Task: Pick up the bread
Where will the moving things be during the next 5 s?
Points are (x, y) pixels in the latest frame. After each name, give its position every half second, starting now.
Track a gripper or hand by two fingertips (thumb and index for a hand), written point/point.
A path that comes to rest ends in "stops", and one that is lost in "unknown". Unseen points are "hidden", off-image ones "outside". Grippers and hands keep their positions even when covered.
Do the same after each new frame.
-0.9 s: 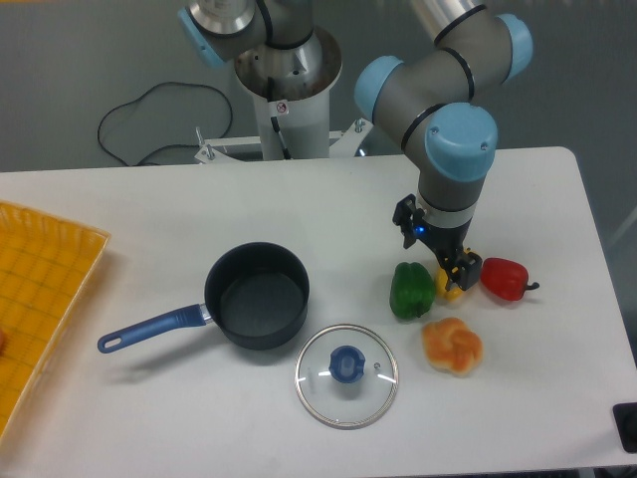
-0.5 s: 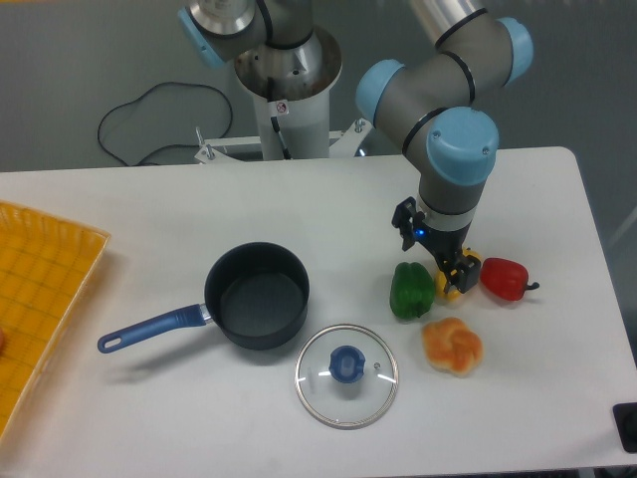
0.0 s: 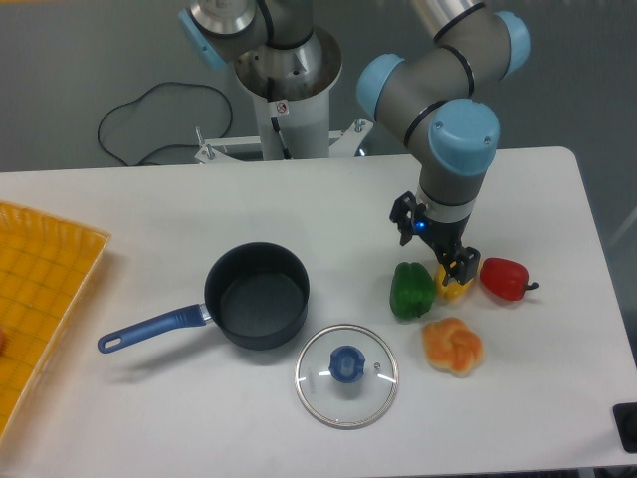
dark saucepan with blue handle: (239, 300) (239, 300) (239, 300) (239, 300) (239, 300) (239, 300) (239, 300) (236, 301) (238, 297) (251, 280) (263, 263)
human hand: outside outside outside outside outside outside outside outside (207, 378)/(195, 395) (227, 372)/(217, 388) (248, 365)/(240, 381)
gripper: (444, 280)/(405, 243) (452, 270)/(411, 236) (475, 261)/(426, 235) (487, 309)/(430, 299) (481, 327)/(427, 316) (470, 334)/(420, 322) (463, 336)/(416, 325) (456, 336)/(417, 327) (451, 336)/(420, 328) (441, 335)/(426, 332) (440, 333)/(430, 331)

